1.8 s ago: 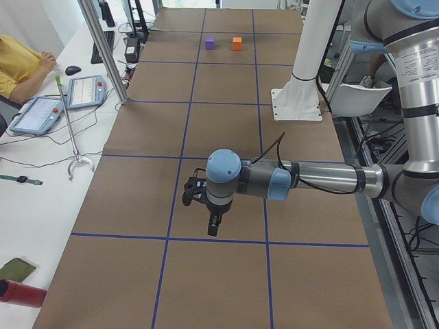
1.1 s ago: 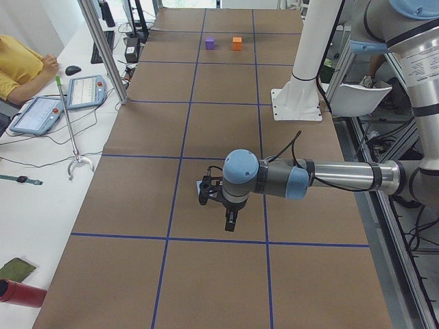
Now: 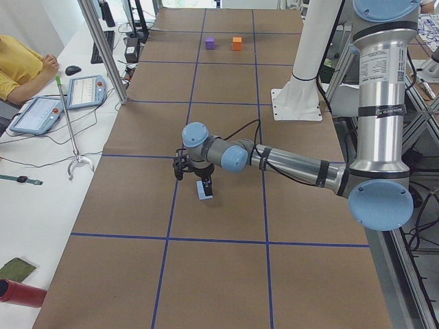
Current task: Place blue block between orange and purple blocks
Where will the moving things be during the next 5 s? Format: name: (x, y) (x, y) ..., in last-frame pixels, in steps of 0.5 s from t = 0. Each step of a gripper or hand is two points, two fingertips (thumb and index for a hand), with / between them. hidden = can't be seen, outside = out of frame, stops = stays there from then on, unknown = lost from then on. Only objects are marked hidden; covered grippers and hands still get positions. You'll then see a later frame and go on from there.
light blue block: (204, 190) (204, 190) (204, 190) (197, 192) (195, 193) (195, 194) (195, 195) (195, 195) (195, 195) (195, 192) (198, 176)
robot's left gripper: (210, 194)/(207, 176) (207, 187)/(203, 170) (207, 193)/(204, 177) (206, 197)/(204, 181) (205, 199)/(204, 183) (198, 204)/(201, 187) (186, 197)/(191, 181) (183, 199)/(188, 187) (183, 201)/(190, 186) (186, 204)/(191, 190) (191, 188)/(194, 178)

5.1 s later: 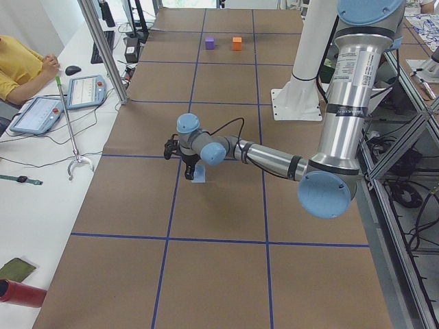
light blue block: (198, 173) (207, 134) (215, 95) (223, 76) (227, 78) (225, 81) stops
robot's left gripper: (191, 180)/(194, 170) (201, 122)/(202, 114) (208, 89)/(208, 83) (221, 79)/(221, 74) (223, 81)/(224, 76) (222, 77)/(223, 68) (212, 75)/(212, 64) (204, 96)/(205, 84) (206, 101)/(207, 89) stops
robot's right gripper: (223, 9)/(221, 7) (223, 9)/(221, 6) (223, 9)/(220, 6) (223, 11)/(221, 9) (224, 16)/(220, 14) (221, 27)/(219, 25) (219, 52)/(220, 48) (223, 75)/(225, 70) (221, 78)/(223, 72) (225, 82)/(225, 75) (225, 87)/(224, 79)

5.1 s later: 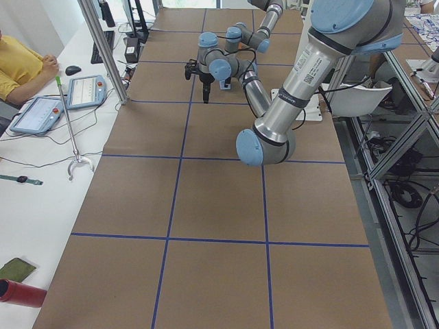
light blue block: (225, 82) (225, 61) (225, 39) (225, 32) (224, 38) (223, 43) stops
human hand on the right: (51, 60)/(58, 64) (50, 61)/(58, 64) (50, 61)/(58, 64) (50, 61)/(58, 64) (50, 61)/(58, 64) (50, 61)/(57, 65) (47, 64)/(54, 68) (44, 67)/(50, 71) stops
robot's left gripper: (206, 103)/(207, 91) (206, 104)/(207, 91) (207, 103)/(208, 91) (208, 102)/(208, 90) (208, 102)/(208, 90) (208, 101)/(209, 89) (209, 101)/(210, 89) (207, 104)/(208, 91) (197, 143)/(204, 127) (178, 200)/(192, 181) (180, 214)/(194, 194)
robot's right gripper: (225, 87)/(223, 79) (222, 76)/(222, 71) (222, 39)/(221, 34) (226, 35)/(227, 31) (221, 41)/(222, 37) (222, 46)/(223, 42) (222, 46)/(223, 41) (223, 30)/(224, 26) (220, 9)/(221, 5) (218, 1)/outside (220, 2)/outside

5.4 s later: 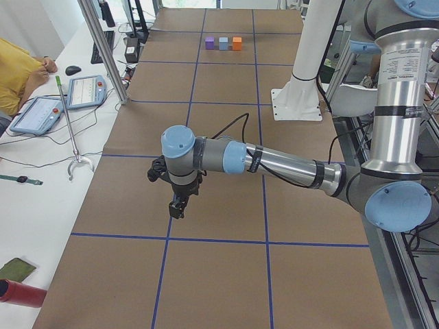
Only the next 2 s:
robot's left gripper: (181, 216)/(195, 196) (191, 221)/(203, 200) (203, 215)/(213, 193) (203, 208)/(213, 186) (204, 204)/(214, 182)

